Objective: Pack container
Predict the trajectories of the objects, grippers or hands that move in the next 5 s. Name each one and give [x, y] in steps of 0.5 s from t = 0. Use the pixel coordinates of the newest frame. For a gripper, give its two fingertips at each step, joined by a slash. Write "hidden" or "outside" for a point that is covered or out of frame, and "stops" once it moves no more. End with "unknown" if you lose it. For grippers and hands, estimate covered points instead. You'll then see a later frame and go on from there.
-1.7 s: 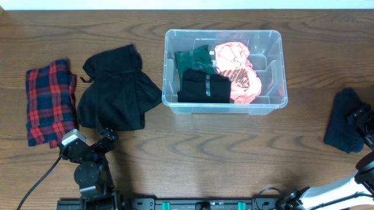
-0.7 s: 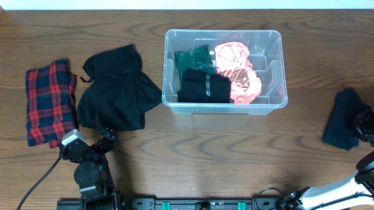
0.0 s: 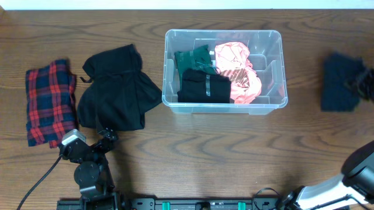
dark navy folded garment: [342, 82] [292, 74] [252, 69] [249, 76] [246, 83] [244, 89] stops
robot's right gripper: [346, 80]/[347, 81] [271, 53]/[272, 52] [265, 73]/[265, 72] [256, 90]/[256, 89] [250, 97]/[254, 79] [251, 78]/[251, 77] [241, 85]/[241, 85] [242, 86]/[242, 86] [238, 82]/[238, 82] [229, 86]/[229, 86] [231, 77]/[234, 75]

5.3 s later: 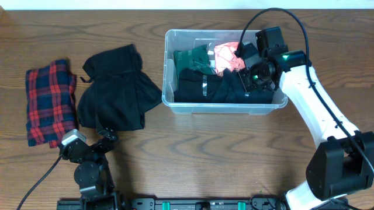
robot's left gripper: [71, 132]/[97, 117] [71, 132]/[97, 117] [71, 132]/[97, 117] [71, 132]/[97, 117] [71, 132]/[97, 117] [71, 132]/[97, 117] [71, 132]/[97, 117] [70, 127]/[97, 112] [58, 105]/[92, 93] [52, 69]/[89, 61] [60, 67]/[94, 62]
robot's right gripper: [240, 81]/[243, 80] [250, 87]/[252, 86] [250, 90]/[252, 89] [285, 63]/[315, 63] [307, 72]/[341, 78] stops

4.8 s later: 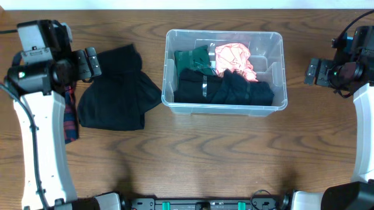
large black garment: [117, 91] [117, 91] [117, 91] [117, 91] [117, 91] [117, 91] [118, 92] [119, 94] [115, 96] [102, 78] [117, 45]
robot's left gripper: [60, 68]/[94, 61] [54, 62]/[89, 58] [59, 71]/[90, 68] [71, 79]/[98, 78] [80, 83]/[104, 83] [87, 84]/[110, 83] [93, 87]/[111, 86] [103, 88]/[107, 88] [96, 86]/[100, 86] [85, 65]/[89, 65] [101, 22]/[106, 24]

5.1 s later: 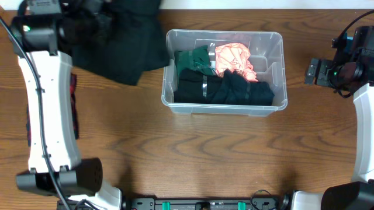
large black garment: [121, 38] [198, 46] [210, 55] [219, 61] [220, 63] [222, 67] [224, 70] stops
robot's left gripper: [115, 16]/[119, 18] [185, 31]/[186, 36] [204, 43]/[205, 48] [213, 50]/[213, 54] [213, 53]/[213, 57] [218, 59]/[218, 63] [222, 62]/[222, 66] [225, 64]/[225, 68] [223, 42]/[224, 72] [222, 38]/[224, 45] [218, 34]/[218, 35]

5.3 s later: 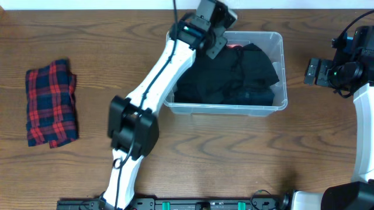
robot's left gripper: [214, 41]/[214, 41] [206, 52]/[206, 52] [204, 41]/[204, 41] [202, 83]/[203, 83] [200, 98]/[200, 99] [216, 60]/[217, 61] [232, 76]/[233, 76] [231, 86]/[231, 86] [186, 43]/[187, 43] [77, 46]/[78, 45] outside/[7, 72]

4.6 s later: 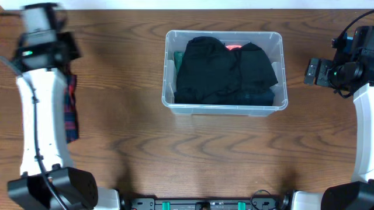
red plaid folded garment: [51, 104] [51, 104] [51, 104] [51, 104] [53, 103] [68, 96] stops
robot's left gripper: [53, 51]/[55, 50] outside/[6, 77] outside/[20, 87] outside/[19, 100] [13, 127]/[33, 108] [35, 121]/[50, 102] [20, 103]/[36, 82] [27, 97]/[47, 78] [28, 99]/[52, 83] [42, 108]/[64, 94] [47, 107]/[65, 94]

